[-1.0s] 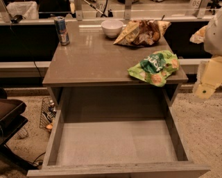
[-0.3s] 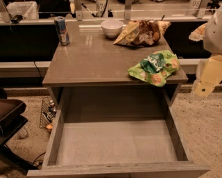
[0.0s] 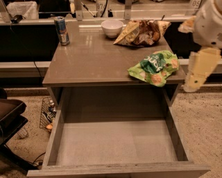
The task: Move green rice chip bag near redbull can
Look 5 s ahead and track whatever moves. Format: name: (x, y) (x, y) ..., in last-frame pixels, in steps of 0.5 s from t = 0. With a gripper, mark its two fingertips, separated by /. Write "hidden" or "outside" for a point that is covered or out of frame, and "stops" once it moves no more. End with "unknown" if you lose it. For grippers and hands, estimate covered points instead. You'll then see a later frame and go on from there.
green rice chip bag: (155, 68) (155, 68) (155, 68) (155, 68) (155, 68) (155, 68) (155, 68) (155, 68) (154, 69) (154, 72) (154, 72)
robot gripper: (179, 30)/(188, 90) (164, 21)/(179, 78) (155, 18)/(176, 73) (155, 18)/(178, 72) (159, 18)/(186, 68) (161, 25)/(191, 71) (159, 36)/(187, 77) (154, 46)/(179, 84) (151, 52)/(171, 85) (151, 59)/(166, 82) (151, 60)/(166, 82)

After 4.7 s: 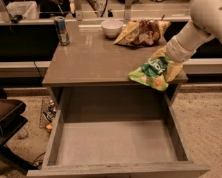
green rice chip bag: (154, 72) (154, 72) (147, 63) (138, 50) (129, 37) (125, 36) (116, 35) (103, 35) (91, 34) (86, 36) (80, 36)
robot gripper: (151, 59)/(166, 82) (151, 60)/(166, 82) (145, 50)/(159, 71) (136, 35)/(149, 55) (128, 21)/(139, 39) (124, 21)/(135, 38) (115, 22)/(126, 37) (103, 22)/(114, 36) (92, 22)/(102, 34) (87, 24)/(96, 36) (82, 24)/(92, 37)

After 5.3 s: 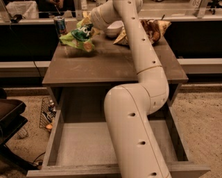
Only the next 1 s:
robot gripper: (81, 25)/(91, 37) (79, 24)/(90, 38) (74, 22)/(87, 41)

